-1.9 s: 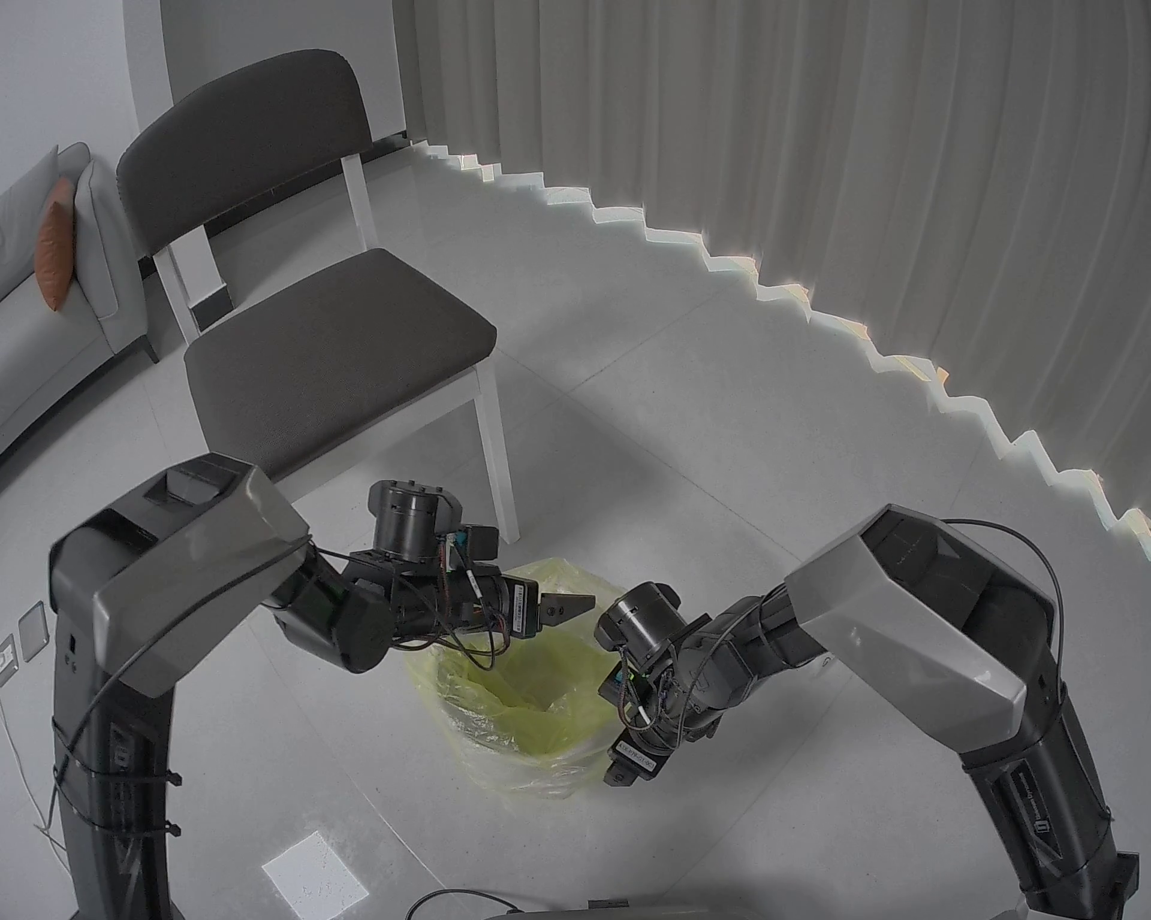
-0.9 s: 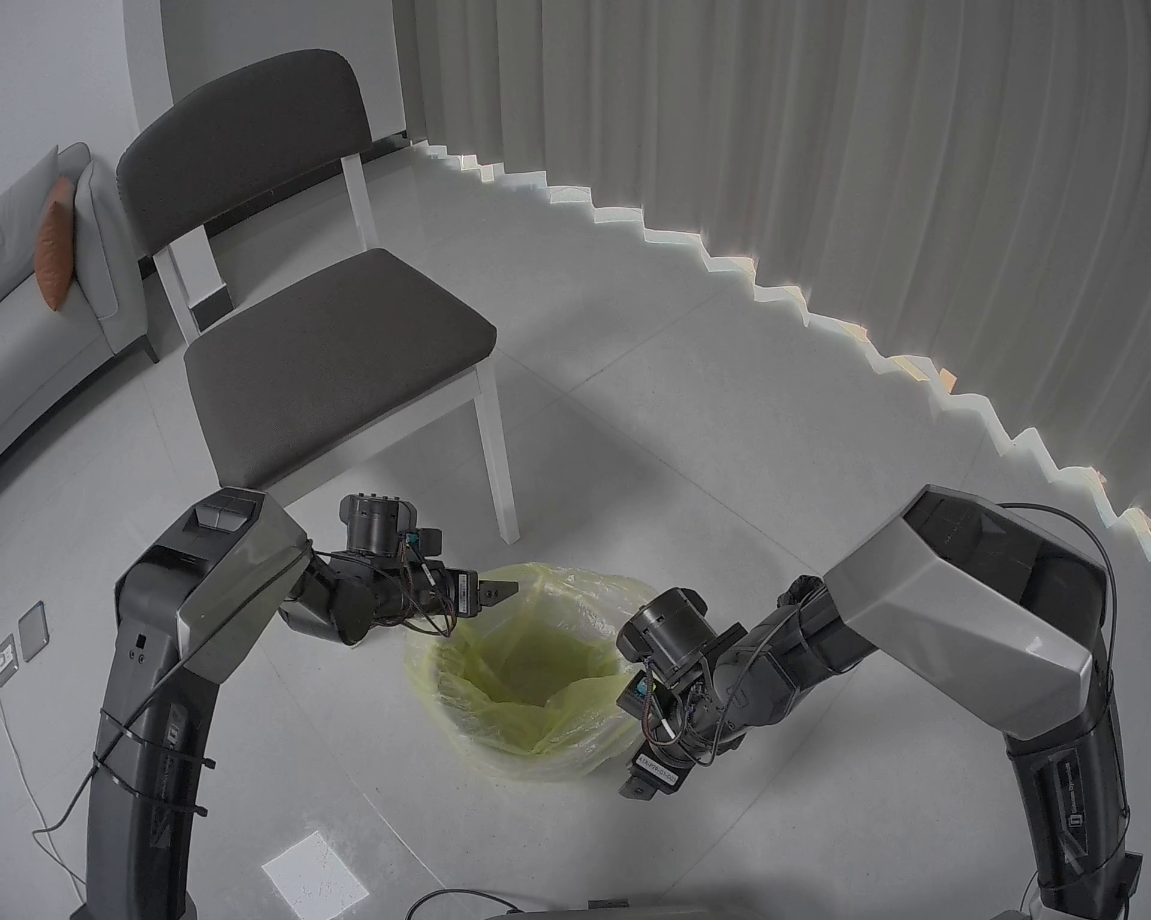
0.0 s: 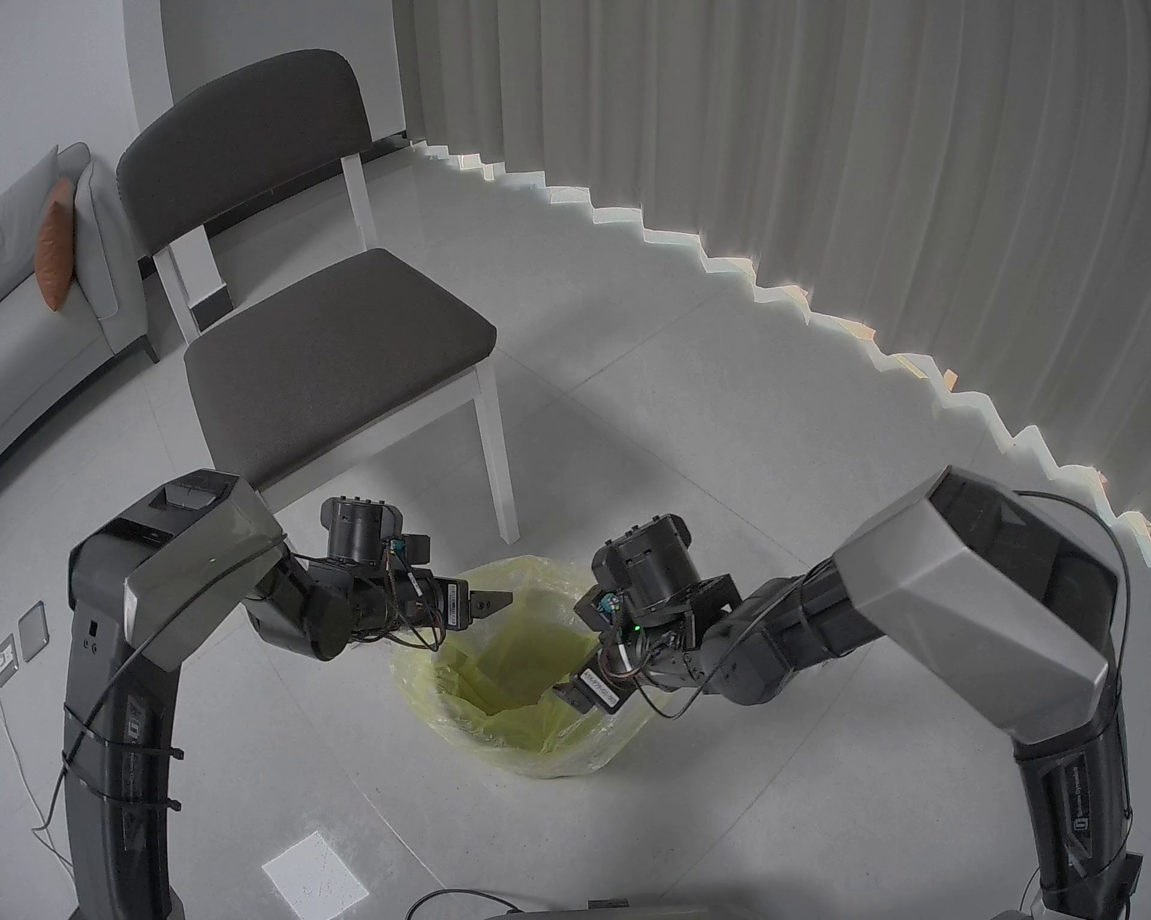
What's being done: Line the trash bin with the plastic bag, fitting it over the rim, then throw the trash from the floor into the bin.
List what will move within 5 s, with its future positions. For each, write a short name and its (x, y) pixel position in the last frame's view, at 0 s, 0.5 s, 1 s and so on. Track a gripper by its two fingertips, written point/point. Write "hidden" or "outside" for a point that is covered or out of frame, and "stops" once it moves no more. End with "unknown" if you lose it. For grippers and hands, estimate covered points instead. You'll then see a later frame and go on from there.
robot's left gripper: (447, 593)/(510, 602) (440, 595)/(505, 607) (440, 601)/(506, 614) (445, 607)/(510, 621) (435, 593)/(501, 602) (425, 590)/(491, 600) (409, 593)/(476, 604) (408, 592)/(475, 602) (403, 591)/(470, 602) (395, 599)/(462, 609) (394, 606)/(461, 617)
robot's right gripper: (560, 686)/(622, 622) (539, 708)/(599, 645) (580, 762)/(628, 696) (596, 770)/(645, 703) (649, 684)/(708, 621) (663, 630)/(723, 577) (648, 663)/(701, 613) (666, 725)/(717, 679) (725, 600)/(782, 562) (767, 560)/(823, 528) (784, 577)/(838, 548)

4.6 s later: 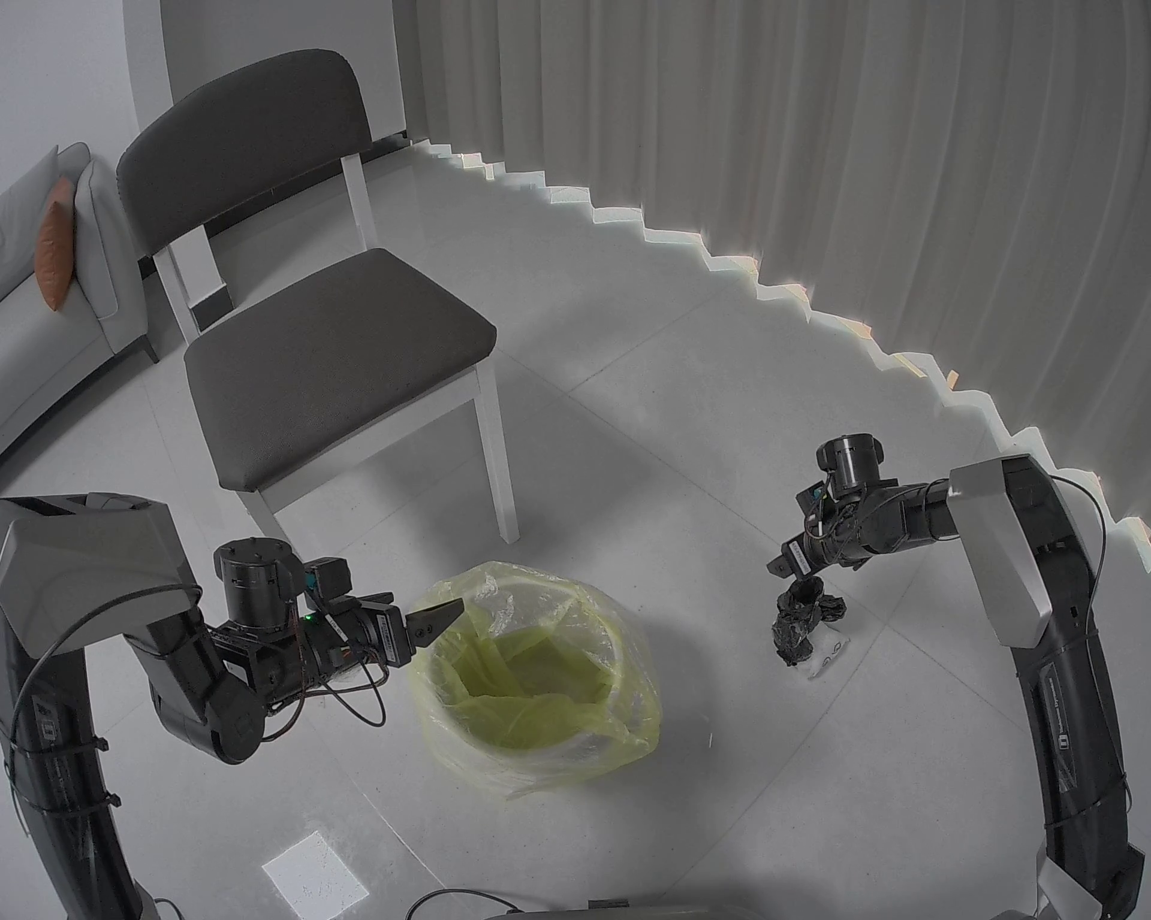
crumpled black plastic trash: (804, 618) (804, 618) (804, 618) (804, 618) (760, 597) (687, 561) (614, 525) (541, 604) (515, 654) (509, 682) (520, 654)
clear plastic scrap: (822, 650) (822, 650) (822, 650) (821, 649) (771, 628) (690, 594) (608, 560) (546, 638) (527, 687) (521, 711) (529, 687)
robot's left gripper: (394, 600)/(462, 610) (394, 607)/(462, 618) (397, 610)/(465, 621) (396, 609)/(464, 620) (395, 612)/(463, 623) (392, 607)/(460, 619) (374, 600)/(446, 613) (357, 597)/(431, 615) (359, 600)/(433, 618) (366, 606)/(440, 627) (369, 614)/(444, 635)
robot's right gripper: (773, 566)/(828, 534) (783, 585)/(837, 555) (782, 646)/(834, 617) (778, 645)/(829, 618) (799, 623)/(808, 618) (793, 519)/(796, 518) (677, 501)/(681, 498) (546, 625)/(550, 620) (532, 660)/(536, 656) (534, 690)/(537, 686) (532, 654)/(535, 650)

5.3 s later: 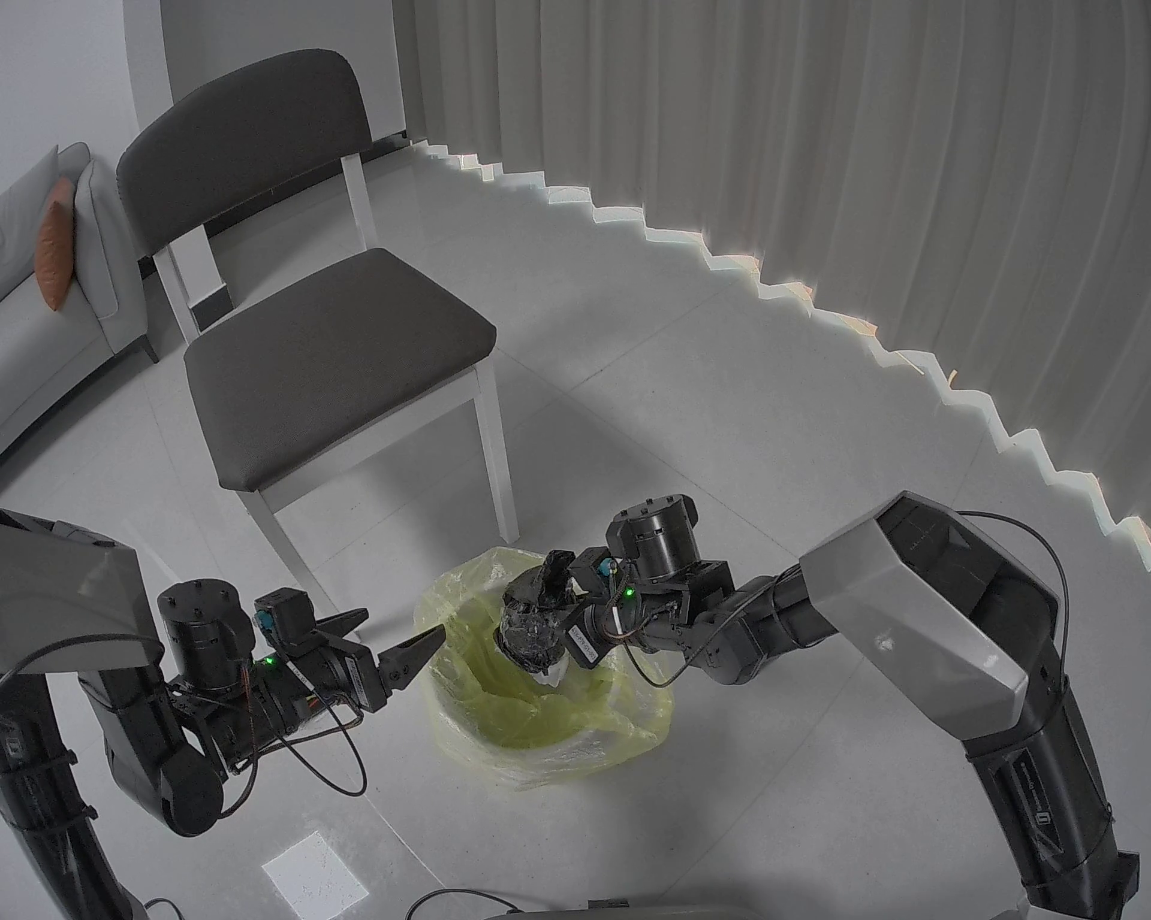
crumpled black plastic trash: (536, 611) (525, 665) (495, 683) (496, 681) (504, 676) (511, 671) (505, 682) (498, 694) stops
clear plastic scrap: (541, 650) (536, 695) (549, 703) (550, 704) (555, 702) (560, 700) (557, 705) stops
robot's left gripper: (370, 617)/(444, 638) (371, 619)/(445, 640) (373, 625)/(447, 645) (374, 629)/(448, 651) (376, 634)/(450, 655) (376, 638)/(450, 659) (377, 640)/(451, 660) (377, 640)/(451, 661) (377, 640)/(451, 661) (377, 639)/(451, 660) (374, 622)/(448, 643)
robot's right gripper: (556, 611)/(559, 608) (542, 665)/(546, 661) (517, 673)/(574, 614) (580, 606)/(640, 557) (612, 617)/(669, 573) (622, 614)/(678, 574) (618, 607)/(675, 566) (623, 604)/(680, 563) (615, 622)/(671, 579) (620, 630)/(675, 588) (676, 582)/(738, 540)

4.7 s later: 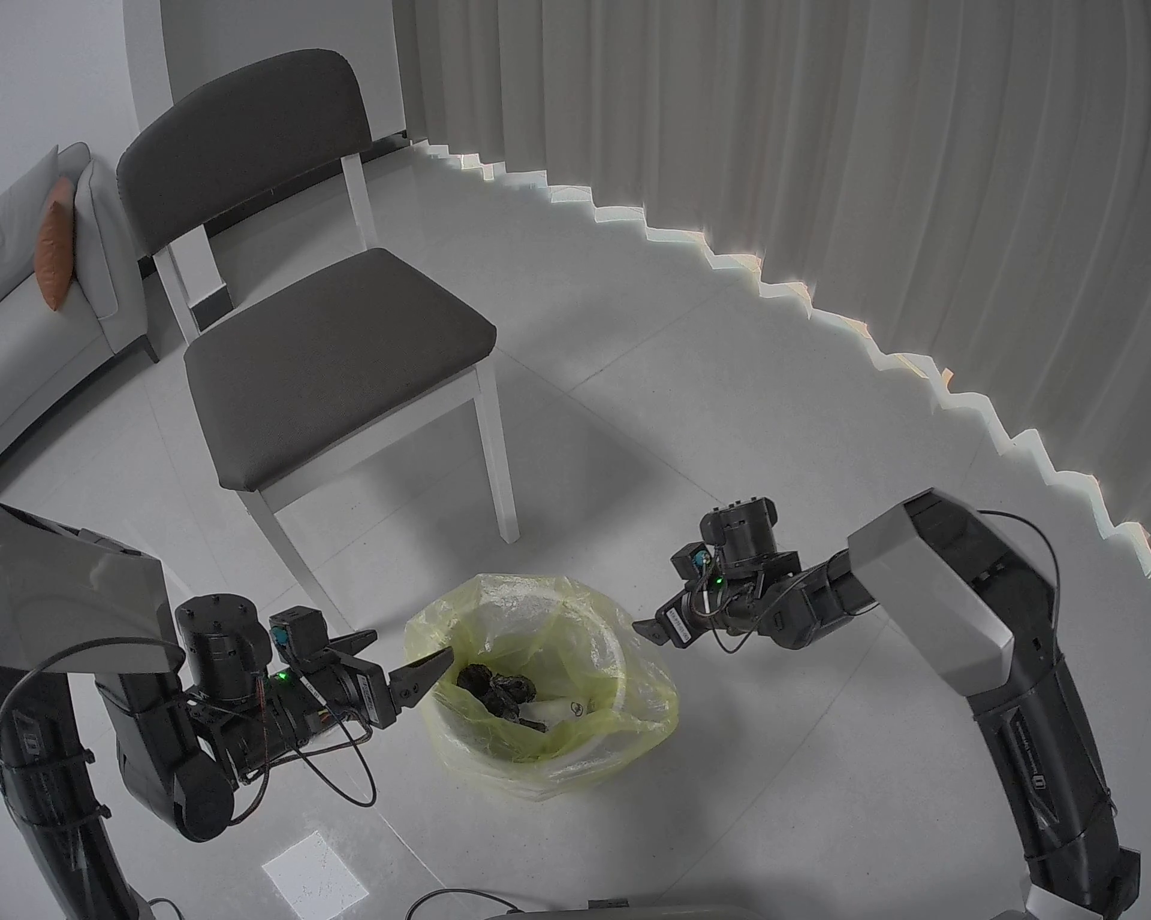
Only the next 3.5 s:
robot's left gripper: (378, 638)/(452, 659) (357, 591)/(433, 611) (250, 555)/(326, 572) (158, 652)/(228, 689) (102, 765)/(182, 828) (59, 770)/(148, 819) stops
robot's right gripper: (638, 623)/(694, 581) (725, 538)/(793, 496) (894, 470)/(971, 434) (1037, 547)/(1101, 504) (1136, 672)/outside (1114, 738)/outside (1085, 772)/(1146, 731) (1094, 762)/outside

